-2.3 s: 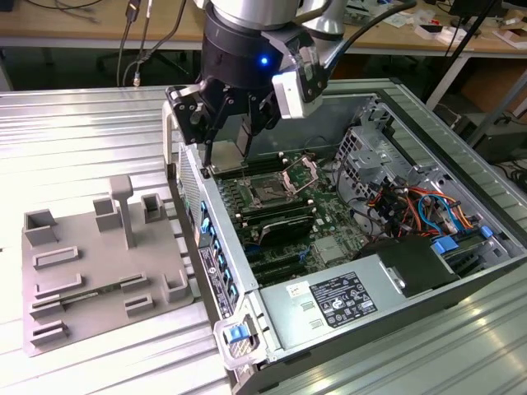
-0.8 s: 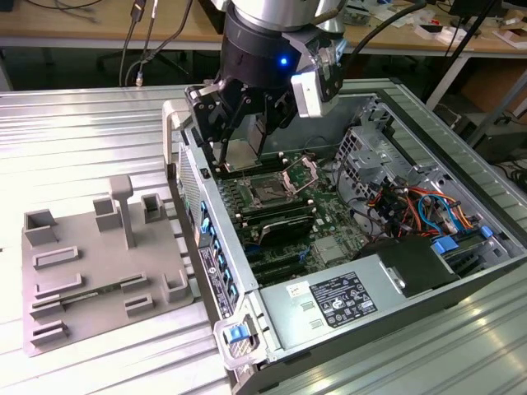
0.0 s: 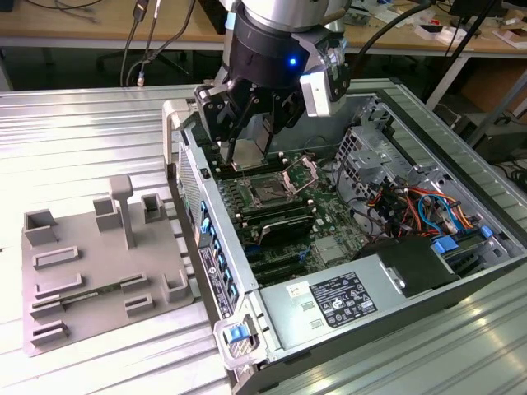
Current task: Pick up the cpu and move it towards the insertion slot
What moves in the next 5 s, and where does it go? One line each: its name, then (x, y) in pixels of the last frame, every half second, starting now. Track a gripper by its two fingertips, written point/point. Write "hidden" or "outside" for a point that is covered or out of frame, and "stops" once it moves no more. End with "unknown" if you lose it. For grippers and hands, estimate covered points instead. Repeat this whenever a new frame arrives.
square silver CPU: (247, 153) (252, 153) (256, 152) (261, 152) (266, 151) (270, 151) (275, 151) (279, 150) (283, 150) (287, 150) (291, 150)
gripper: (260, 150)/(229, 158) (264, 150)/(234, 157) (268, 150)/(238, 156) (272, 149)/(243, 156) (277, 149)/(248, 155) (282, 148)/(253, 155) (286, 148)/(258, 154) (289, 147)/(261, 154) (294, 147)/(266, 153) (298, 146)/(271, 153) (301, 146)/(275, 152)

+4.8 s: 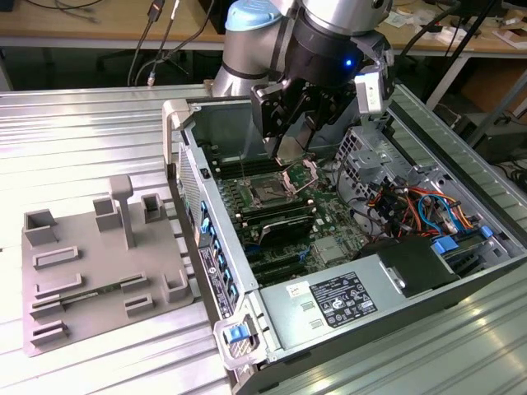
square silver CPU: (290, 150) (294, 149) (298, 149) (302, 148) (306, 148) (310, 148) (314, 147) (318, 147) (322, 147) (325, 146) (327, 144)
gripper: (300, 146)/(273, 152) (304, 146)/(277, 152) (307, 145)/(281, 152) (311, 145)/(285, 151) (315, 145)/(290, 151) (320, 145)/(295, 151) (324, 145)/(300, 151) (328, 144)/(303, 150) (329, 144)/(306, 150) (332, 143)/(308, 148) (334, 141)/(311, 147)

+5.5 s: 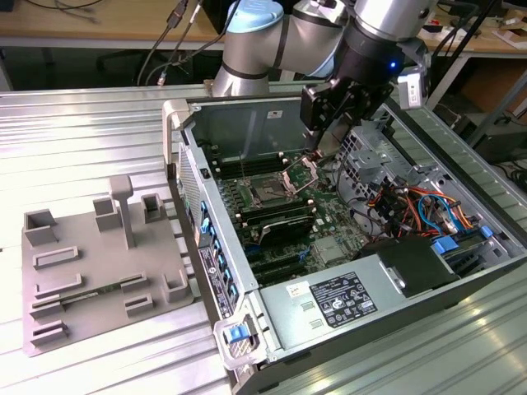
square silver CPU: (329, 143) (329, 142) (329, 140) (329, 139) (328, 136) (326, 134) (323, 132) (320, 131) (317, 131) (315, 130) (312, 129)
gripper: (336, 139)/(313, 145) (336, 137)/(313, 143) (336, 136)/(313, 141) (335, 134)/(313, 139) (333, 131)/(311, 136) (331, 129)/(309, 134) (328, 127)/(306, 132) (326, 128)/(304, 132) (324, 129)/(302, 132) (322, 129)/(300, 132) (319, 128)/(298, 132)

